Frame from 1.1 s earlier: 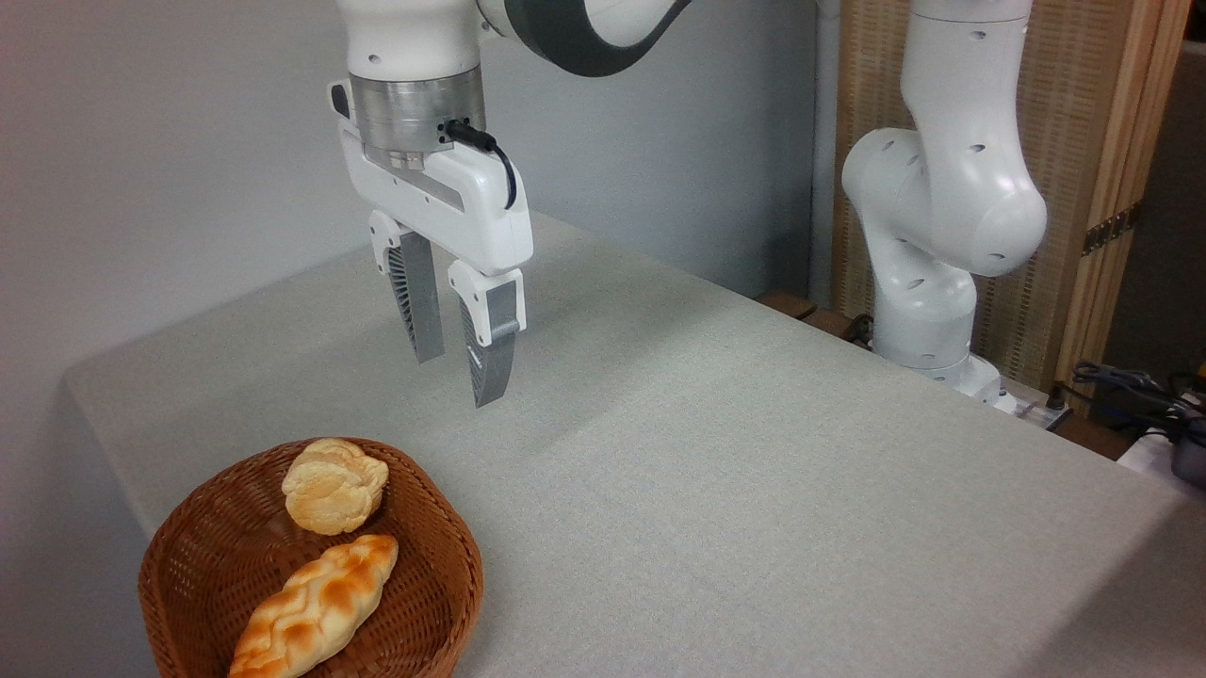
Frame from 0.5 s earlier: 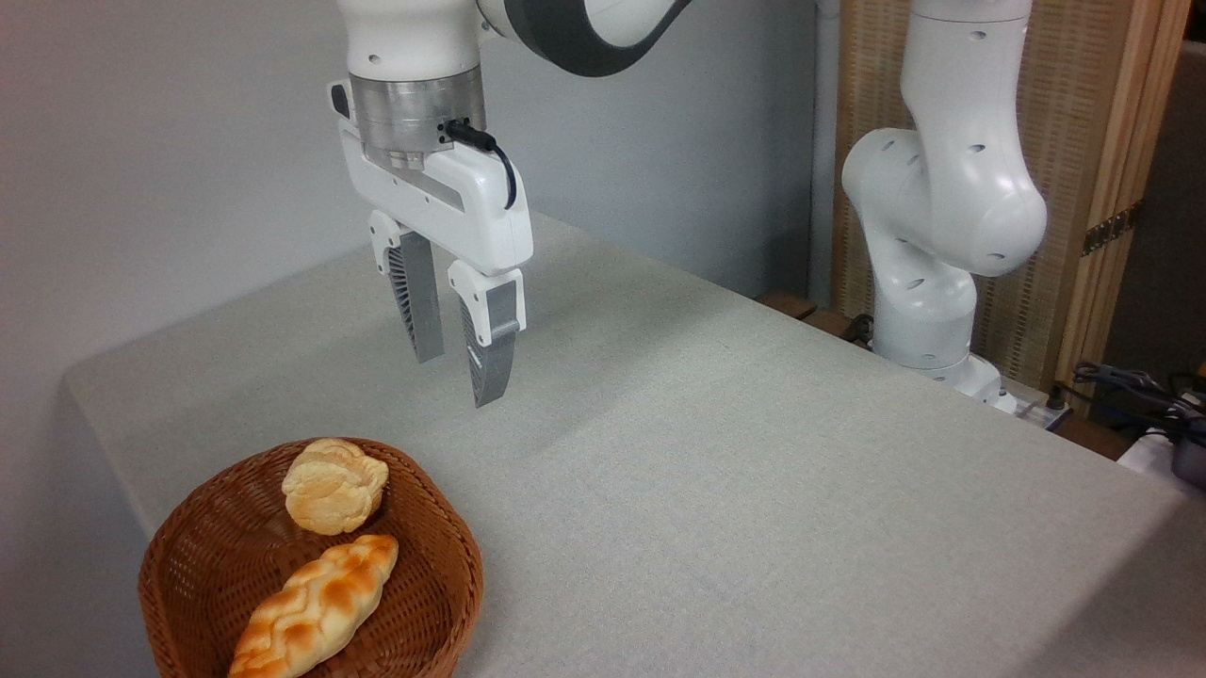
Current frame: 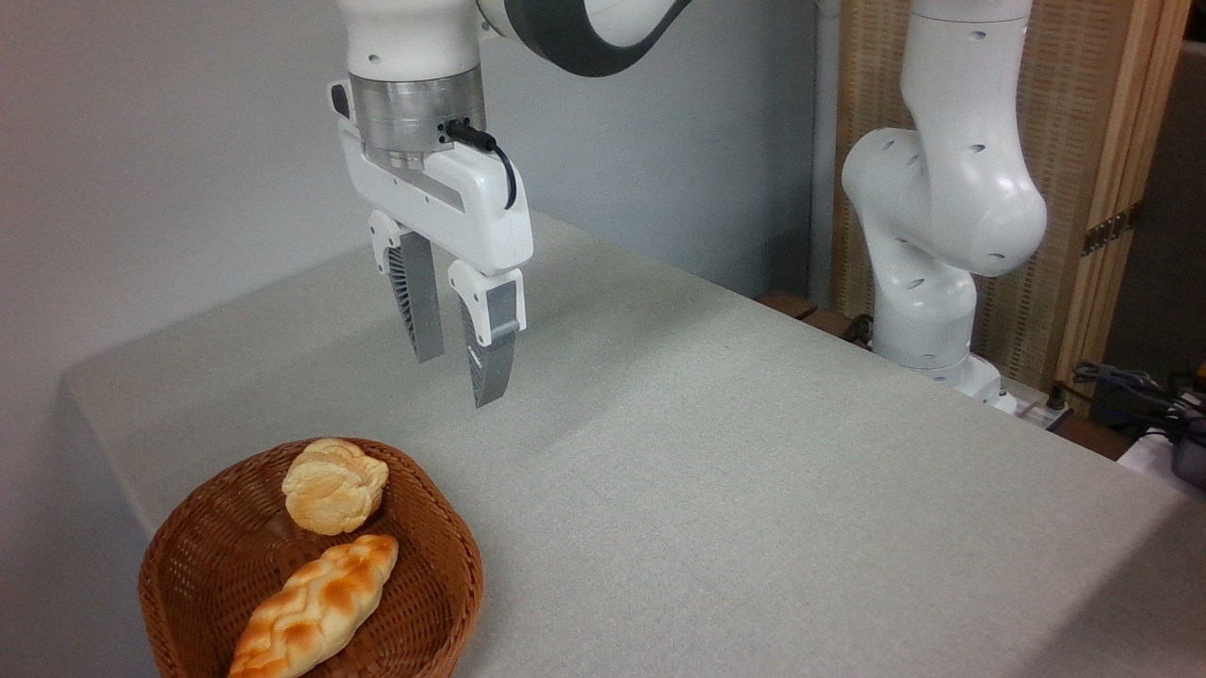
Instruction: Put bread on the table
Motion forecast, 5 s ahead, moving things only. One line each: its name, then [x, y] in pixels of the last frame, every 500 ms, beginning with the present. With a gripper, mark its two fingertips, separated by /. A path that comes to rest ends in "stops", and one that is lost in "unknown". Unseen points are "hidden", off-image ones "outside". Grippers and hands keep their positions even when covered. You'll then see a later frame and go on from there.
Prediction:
round bread roll: [334, 486] [334, 486] [334, 486] [334, 486] [334, 486] [334, 486] [334, 488] [334, 491] [329, 494] [324, 485] [393, 418]
robot gripper: [430, 358]/[488, 401] [435, 358]/[494, 401] [435, 358]/[494, 401] [396, 366]/[449, 413] [359, 390]/[404, 441] [324, 426]/[359, 478] [318, 446]/[351, 498] [315, 453]/[344, 502] [315, 460]/[338, 496] [315, 453]/[334, 478] [379, 388]/[402, 412]

